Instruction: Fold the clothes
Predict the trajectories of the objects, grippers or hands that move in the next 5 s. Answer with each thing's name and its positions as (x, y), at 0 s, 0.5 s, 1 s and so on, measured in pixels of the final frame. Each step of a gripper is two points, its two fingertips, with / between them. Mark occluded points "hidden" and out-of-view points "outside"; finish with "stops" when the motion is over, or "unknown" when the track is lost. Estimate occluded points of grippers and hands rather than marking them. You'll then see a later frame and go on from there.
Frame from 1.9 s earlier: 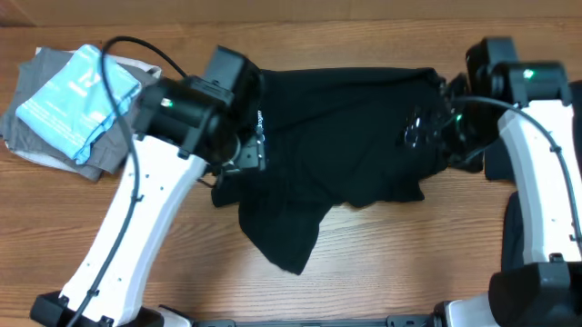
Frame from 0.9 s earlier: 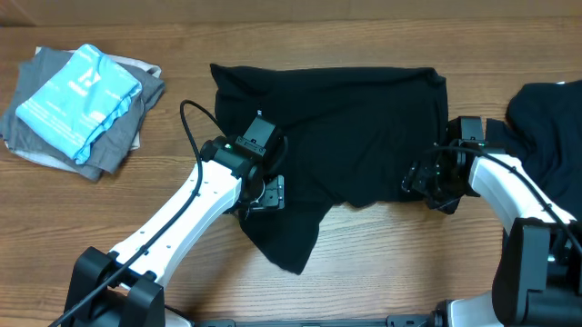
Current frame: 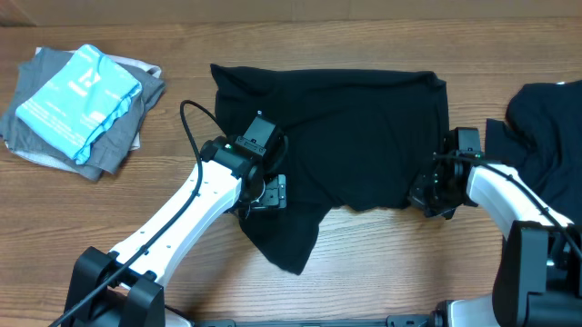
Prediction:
robot's left gripper: (241, 203)/(277, 200) (241, 204)/(277, 200) (240, 203)/(277, 200) (239, 204)/(277, 200) (239, 204)/(277, 201) (237, 204)/(278, 201) (235, 206)/(280, 202) (234, 206)/(279, 202) (234, 206)/(279, 202) (234, 207)/(279, 203) (231, 211)/(276, 208)
robot's right gripper: (410, 204)/(410, 204) (409, 153)/(409, 153) (371, 139)/(397, 146) (417, 131)/(440, 137) (400, 148)/(421, 155) (396, 155)/(414, 162) (395, 154)/(411, 161) (394, 153)/(411, 161) (402, 167)/(402, 167) (446, 198)/(446, 198) (449, 231)/(452, 234)

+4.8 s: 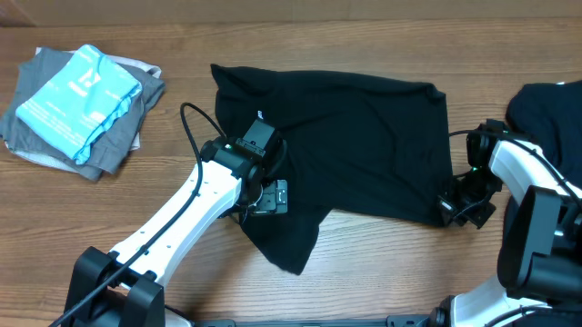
robot's left gripper: (232, 210)/(277, 207) (232, 202)/(277, 200) (243, 204)/(250, 204) (282, 256)/(282, 256) (281, 267)/(312, 277) (277, 267)/(304, 276) (269, 272)/(275, 275) (267, 240)/(267, 240) (272, 210)/(273, 210) (257, 174)/(287, 173) (270, 201)/(284, 206)
robot's right gripper: (447, 229)/(447, 229) (440, 207)/(457, 218) (432, 173)/(465, 191) stops

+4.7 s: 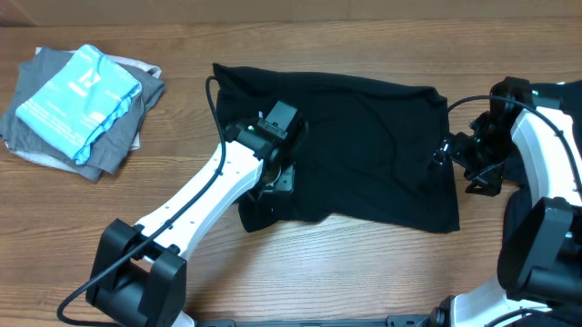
robot's left gripper: (254, 184)/(279, 185) (286, 213)/(298, 219) (289, 221)/(296, 224) (295, 210)/(308, 216) (296, 197)/(312, 204) (289, 208)/(315, 214) (291, 220)/(317, 222) (295, 211)/(318, 211) (301, 215)/(307, 215) (305, 205)/(305, 205) (302, 215)/(304, 215)

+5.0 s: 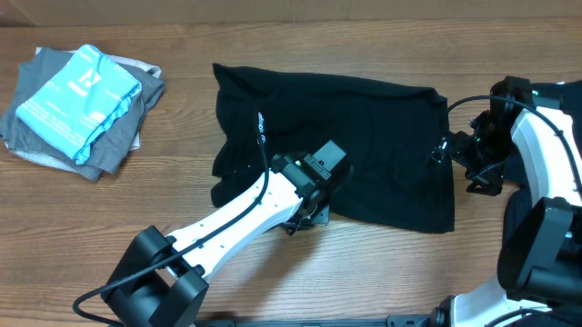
robot's left gripper: (302, 215)/(304, 215) (304, 188)/(320, 189) (267, 176)/(295, 175) (268, 196)/(292, 197) (266, 189)/(289, 192) (266, 194)/(283, 197) (273, 195)/(273, 195) (263, 222)/(263, 222) (258, 265)/(259, 265) (247, 287)/(257, 288) (244, 268)/(283, 272)
robot's right gripper: (427, 169)/(467, 191) (427, 169)/(467, 191) (427, 169)/(467, 191) (427, 169)/(467, 191) (427, 169)/(467, 191) (427, 169)/(467, 191) (427, 168)/(467, 191) (427, 168)/(467, 191) (427, 169)/(467, 191) (428, 187)/(470, 210) (425, 206)/(459, 225)

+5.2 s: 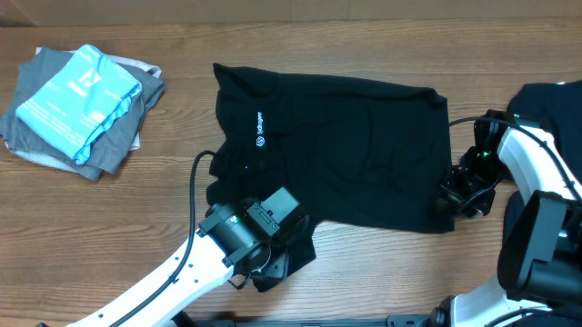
robot's left gripper: (246, 264)/(278, 266) (281, 248)/(285, 248) (281, 258)/(281, 258) (268, 276)/(269, 276) (243, 234)/(245, 233) (231, 196)/(231, 196) (189, 216)/(215, 203) (176, 225)/(217, 207) stops
robot's right gripper: (436, 213)/(446, 218) (433, 221)/(433, 221) (442, 226)/(442, 226) (451, 231)/(460, 240) (446, 225)/(469, 247) (435, 158)/(459, 174) (426, 137)/(447, 146) (418, 147)/(437, 156) (432, 112)/(443, 118) (426, 106)/(429, 107) (428, 96)/(431, 96)

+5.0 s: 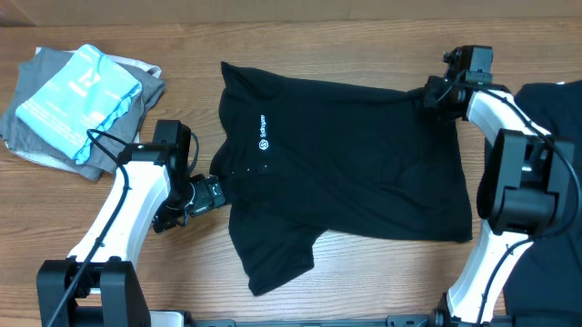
robot's right gripper: (428, 96)/(431, 96) (431, 82)/(434, 82) (449, 51)/(469, 58) (448, 114)/(461, 121) (433, 131)/(445, 137) (429, 134)/(439, 140) (434, 137)/(434, 137) (445, 124)/(445, 124) (427, 154)/(446, 167) (426, 162)/(426, 162) (452, 135)/(452, 135)

